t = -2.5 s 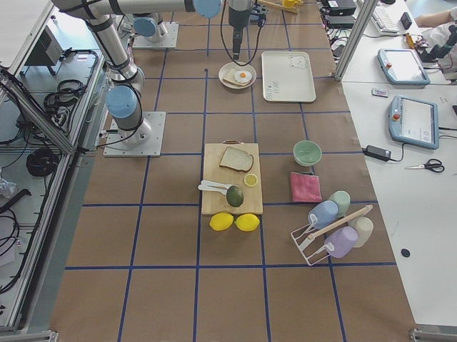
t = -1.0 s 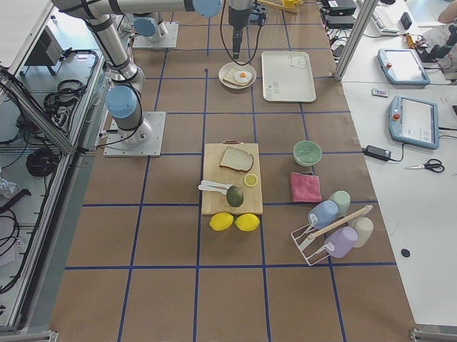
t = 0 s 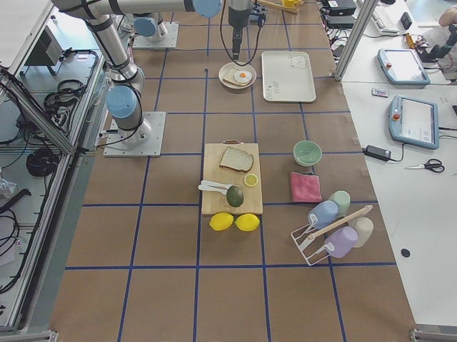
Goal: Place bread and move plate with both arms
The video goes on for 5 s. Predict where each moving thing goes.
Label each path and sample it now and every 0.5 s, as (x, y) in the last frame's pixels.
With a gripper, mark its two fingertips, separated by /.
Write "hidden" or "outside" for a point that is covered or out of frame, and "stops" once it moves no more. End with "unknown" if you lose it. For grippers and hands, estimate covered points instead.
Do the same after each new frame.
robot's right gripper: (238, 46)/(236, 60) (237, 46)/(236, 60) (237, 46)/(236, 60) (237, 46)/(236, 60) (237, 46)/(236, 60) (237, 46)/(236, 60) (238, 46)/(236, 60) (238, 46)/(236, 60) (239, 48)/(237, 62) (245, 65)/(242, 78) (252, 93)/(247, 107)

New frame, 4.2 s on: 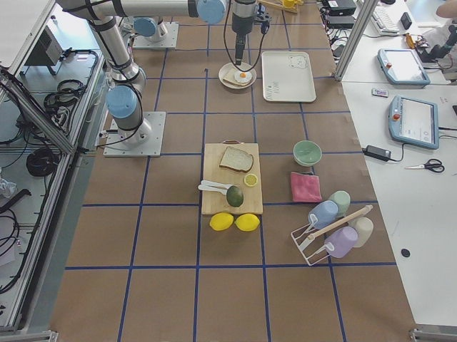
slice of bread: (236, 160) (236, 160) (236, 160) (236, 160) (236, 160) (236, 160) (236, 160) (238, 158) (240, 154) (241, 124) (242, 93)
robot's right gripper: (240, 51)/(238, 65) (251, 81)/(246, 95) (253, 105)/(248, 118) (251, 130)/(246, 141) (248, 142)/(244, 150) (247, 150)/(243, 157) (247, 152)/(243, 158) (246, 153)/(246, 153) (247, 146)/(247, 147) (249, 125)/(249, 125) (250, 86)/(250, 86)

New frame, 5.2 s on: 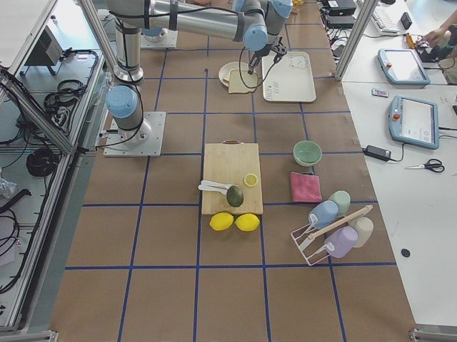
slice of bread: (242, 81) (240, 71) (239, 71) (238, 72) stops
robot's left gripper: outside outside outside outside outside outside outside outside (243, 5)/(246, 15) (236, 32)/(239, 42) (231, 50)/(235, 57)
robot's right gripper: (250, 73)/(250, 73) (246, 60)/(246, 60) (245, 63)/(244, 64) (245, 66)/(244, 66) (249, 64)/(245, 67) (256, 55)/(250, 63) (253, 49)/(250, 63) (248, 55)/(249, 67) (249, 54)/(249, 67) (250, 50)/(249, 64) (250, 48)/(249, 62)

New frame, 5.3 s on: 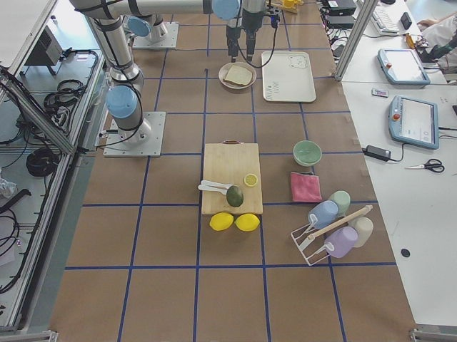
slice of bread: (238, 75) (238, 74) (239, 73) (250, 67) (263, 60) (276, 55) (284, 65) (286, 70) (286, 73) stops
round cream plate: (237, 76) (237, 75) (238, 74) (249, 68) (262, 61) (275, 55) (284, 65) (286, 70) (285, 73) stops
robot's left gripper: (231, 56)/(234, 62) (232, 61)/(235, 66) (234, 63)/(235, 64) (238, 59)/(238, 59) (250, 51)/(250, 51) (271, 44)/(271, 45) (282, 52)/(283, 53) (280, 61)/(281, 61) (280, 58)/(283, 60) (270, 35)/(275, 42) (254, 9)/(259, 16)

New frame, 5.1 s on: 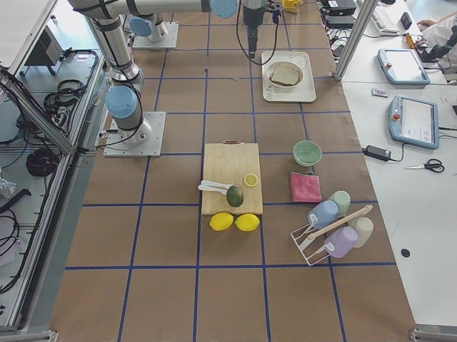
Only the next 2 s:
robot's left gripper: (252, 6)/(257, 13) outside outside outside outside

